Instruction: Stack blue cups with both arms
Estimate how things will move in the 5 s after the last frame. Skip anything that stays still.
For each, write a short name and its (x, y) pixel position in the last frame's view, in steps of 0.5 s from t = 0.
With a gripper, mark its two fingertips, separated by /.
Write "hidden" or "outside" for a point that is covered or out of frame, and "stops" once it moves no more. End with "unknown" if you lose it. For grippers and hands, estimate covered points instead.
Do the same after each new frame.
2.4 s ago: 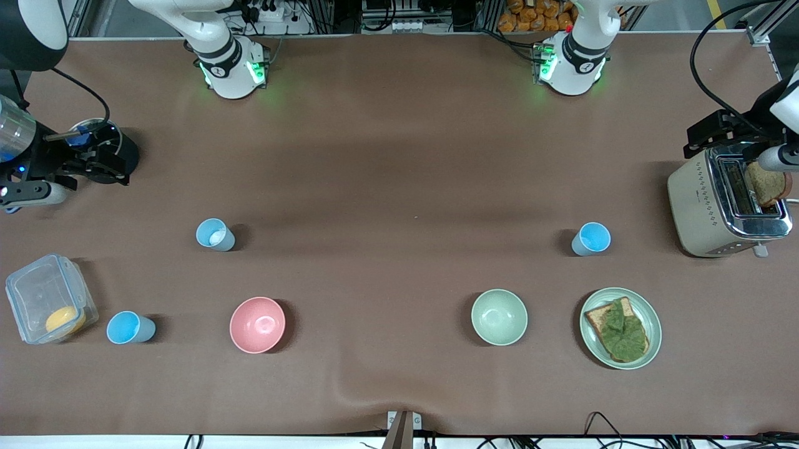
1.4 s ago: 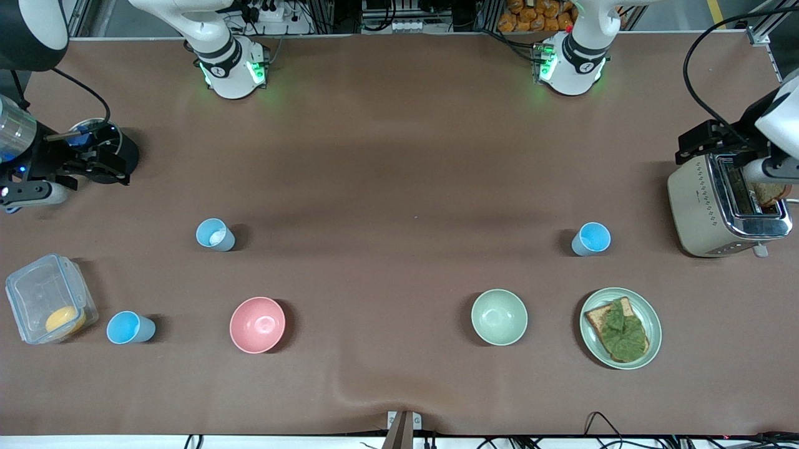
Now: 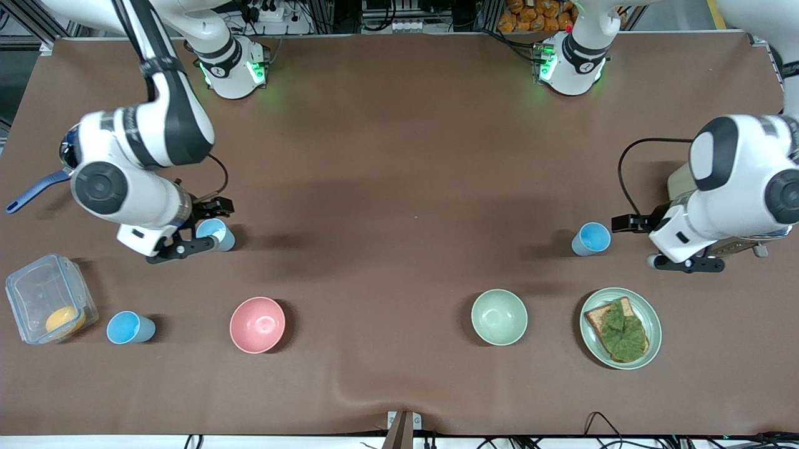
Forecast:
pale blue cup: (215, 234) (215, 234) hidden hidden hidden hidden hidden hidden hidden hidden (398, 202)
bright blue cup: (591, 238) (591, 238) (591, 238) (590, 240) (590, 240) (591, 239) (589, 245) (591, 250) (602, 248) (628, 254) (555, 248)
robot's left gripper: (615, 229)/(654, 231) (602, 249)/(638, 250) (588, 252)/(622, 252) (582, 255)/(616, 255) (594, 249)/(629, 249) (589, 244)/(623, 244) (586, 250)/(615, 250) (597, 255)/(601, 255) (610, 250)/(612, 250) (638, 258)/(641, 258) (566, 254)/(568, 254)
robot's right gripper: (186, 223)/(224, 213) (209, 224)/(244, 214) (212, 234)/(245, 223) (216, 236)/(234, 230) (216, 232)/(217, 232) (251, 219)/(252, 219) (339, 193)/(340, 193) (394, 196)/(395, 196) (405, 198)/(406, 198) (391, 200)/(415, 204) (313, 221)/(353, 222)

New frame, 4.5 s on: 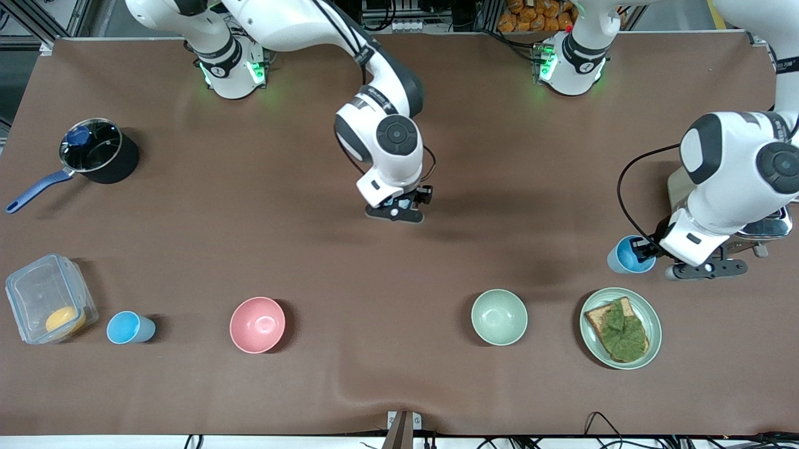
bright blue cup: (630, 254) (546, 247) (432, 195) (416, 195) (400, 196) stops
robot's left gripper: (639, 260)/(641, 259) (554, 250)/(556, 250) (444, 197)/(446, 197) (410, 202)/(412, 202) (402, 198)/(404, 197) (400, 194)/(402, 194) (403, 194)/(405, 193) (413, 191)/(415, 190) (412, 190)/(414, 189) (408, 189)/(410, 188) (393, 193)/(417, 187)
robot's right gripper: (387, 200)/(413, 204) (301, 224)/(341, 224) (168, 226)/(212, 223) (113, 196)/(158, 192) (79, 164)/(128, 162) (74, 172)/(123, 171) stops

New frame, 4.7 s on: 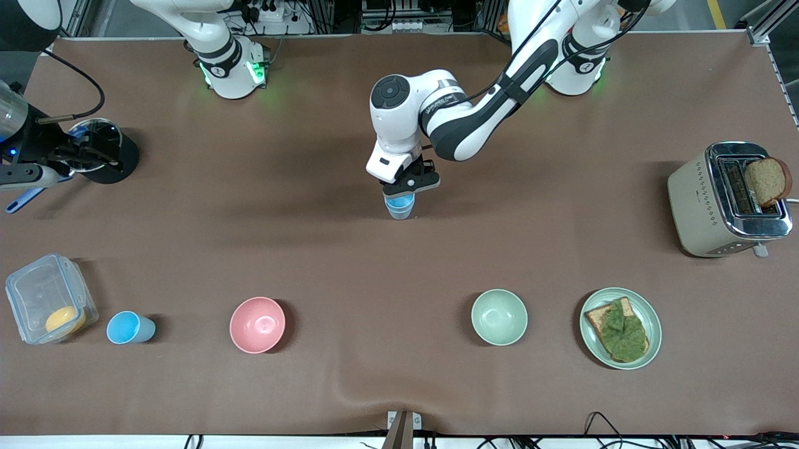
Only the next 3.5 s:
robot's left gripper: (404, 190)/(413, 188) (389, 197)/(422, 189) (448, 243)/(488, 233) (562, 238)/(609, 232) (635, 222)/(685, 215) (671, 162)/(725, 156) (671, 149)/(726, 146) (655, 138)/(706, 139)

